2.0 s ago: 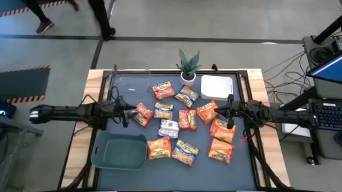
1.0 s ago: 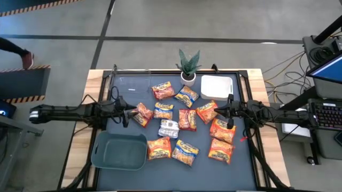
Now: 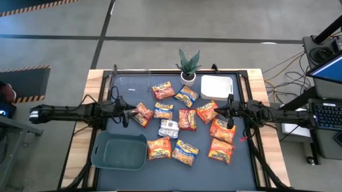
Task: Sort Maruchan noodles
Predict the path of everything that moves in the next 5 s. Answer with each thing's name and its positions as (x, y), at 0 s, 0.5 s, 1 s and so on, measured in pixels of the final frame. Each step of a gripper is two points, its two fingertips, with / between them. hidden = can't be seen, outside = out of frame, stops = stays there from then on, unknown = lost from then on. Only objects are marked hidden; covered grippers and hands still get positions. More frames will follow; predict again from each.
robot's left gripper: (137, 108)/(139, 113) (137, 108)/(139, 113) (139, 97)/(138, 98) (145, 100)/(143, 103) (163, 103)/(162, 107) (168, 114)/(168, 119) (161, 119)/(159, 125) (157, 116)/(156, 122) (150, 104)/(150, 111) stops
robot's right gripper: (213, 112)/(213, 112) (213, 112)/(213, 112) (213, 112)/(213, 112) (213, 112)/(213, 112) (213, 112)/(213, 112) (213, 111)/(213, 111) (214, 110)/(214, 110) (200, 107)/(200, 107) (200, 103)/(200, 103) (199, 101)/(199, 101) (195, 99)/(195, 99)

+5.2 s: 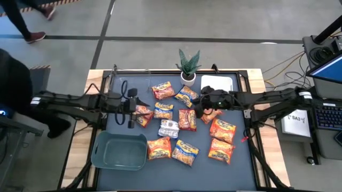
red Maruchan noodle packet: (187, 119) (187, 119) (187, 119) (187, 119) (187, 119) (187, 119) (187, 119) (187, 119) (184, 119) (178, 117) (177, 116)
orange Maruchan noodle packet: (208, 111) (208, 111) (208, 111) (208, 111) (208, 111) (208, 111) (208, 111) (207, 111) (205, 109) (203, 107) (203, 106)
robot's left gripper: (150, 107)/(150, 113) (154, 109)/(154, 115) (163, 111)/(163, 118) (171, 114)/(171, 120) (173, 115)/(173, 122) (173, 115)/(173, 121) (174, 115)/(174, 121) (176, 117)/(176, 123) stops
robot's right gripper: (190, 102)/(190, 102) (190, 115)/(190, 115) (198, 121)/(198, 121) (196, 122)/(196, 122) (196, 123)/(196, 123) (196, 123)/(197, 122) (193, 124)/(198, 122) (193, 124)/(200, 121) (184, 121)/(190, 119) (181, 119)/(185, 118) (183, 118)/(184, 118)

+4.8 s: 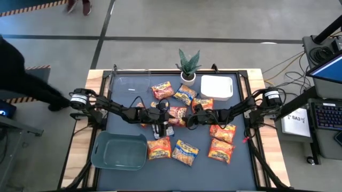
red Maruchan noodle packet: (177, 116) (177, 116) (178, 117) (178, 117) (178, 117) (178, 117) (178, 117) (177, 116) (176, 115) (176, 115) (186, 104)
robot's left gripper: (175, 119)/(175, 124) (177, 117)/(177, 123) (171, 112)/(172, 119) (172, 118)/(172, 124) (175, 117)/(175, 118) (172, 119)/(172, 119) (171, 120)/(171, 120) (171, 120)/(171, 120) (171, 120)/(171, 120) (168, 113)/(168, 113) (158, 99)/(158, 99)
robot's right gripper: (182, 118)/(184, 118) (183, 117)/(183, 117) (183, 116)/(183, 116) (185, 121)/(185, 121) (186, 121)/(186, 121) (185, 123)/(189, 122) (183, 119)/(189, 117) (176, 119)/(181, 117) (177, 118)/(179, 118) (178, 117)/(179, 116) (184, 108)/(187, 107)

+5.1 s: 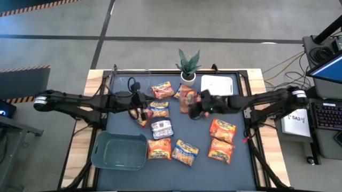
red Maruchan noodle packet: (188, 102) (215, 87) (224, 87) (223, 87) (223, 87) (224, 87) (224, 87) stops
robot's left gripper: (156, 99)/(156, 99) (156, 99)/(156, 99) (155, 100)/(155, 100) (155, 100)/(155, 100) (155, 100)/(155, 100) (155, 100)/(155, 100) (155, 100)/(155, 100) (155, 100)/(155, 100) (156, 101)/(156, 101) (159, 117)/(159, 117) (153, 120)/(153, 120)
robot's right gripper: (190, 104)/(193, 103) (217, 87)/(220, 86) (222, 86)/(226, 85) (222, 87)/(226, 86) (221, 87)/(225, 86) (222, 88)/(225, 87) (220, 88)/(227, 86) (225, 87)/(232, 85) (214, 87)/(221, 84) (197, 106)/(201, 100) (196, 113)/(199, 106)

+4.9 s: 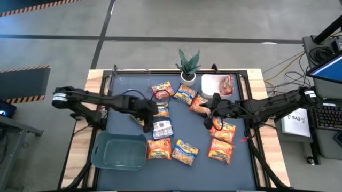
white and blue noodle packet: (162, 129) (162, 129) (162, 129) (162, 129) (162, 129) (162, 129) (162, 129) (162, 129) (165, 129) (170, 129) (170, 129)
robot's left gripper: (154, 120)/(154, 120) (154, 125)/(154, 125) (154, 131)/(154, 131) (154, 132)/(154, 132) (153, 131)/(153, 131) (159, 130)/(159, 130) (157, 127)/(157, 127) (158, 126)/(158, 126) (161, 127)/(161, 127) (166, 125)/(166, 125) (162, 129)/(162, 129)
robot's right gripper: (196, 113)/(199, 106) (196, 113)/(198, 105) (195, 112)/(197, 105) (195, 112)/(197, 105) (195, 112)/(197, 105) (194, 112)/(197, 105) (194, 112)/(197, 105) (194, 112)/(197, 105) (194, 112)/(197, 105) (195, 113)/(197, 107) (190, 125)/(194, 122)

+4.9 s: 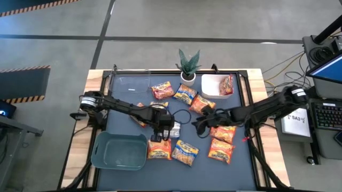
robot's right gripper: (192, 123)/(196, 120) (186, 128)/(190, 125) (181, 130)/(186, 126) (179, 131)/(184, 127) (179, 130)/(184, 126) (182, 131)/(187, 127) (180, 132)/(185, 128) (180, 130)/(186, 126) (178, 131)/(183, 126) (176, 131)/(180, 127) (174, 133)/(177, 129)

